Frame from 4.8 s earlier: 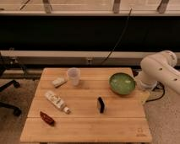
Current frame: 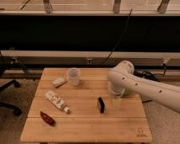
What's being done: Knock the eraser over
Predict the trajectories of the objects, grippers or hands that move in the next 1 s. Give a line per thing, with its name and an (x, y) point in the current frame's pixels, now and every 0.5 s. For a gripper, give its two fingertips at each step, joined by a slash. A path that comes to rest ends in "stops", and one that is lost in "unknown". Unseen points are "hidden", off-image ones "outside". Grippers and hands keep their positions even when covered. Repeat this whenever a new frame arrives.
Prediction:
robot's right gripper: (114, 109)/(108, 91) (112, 105)/(108, 96) (108, 104)/(107, 100)

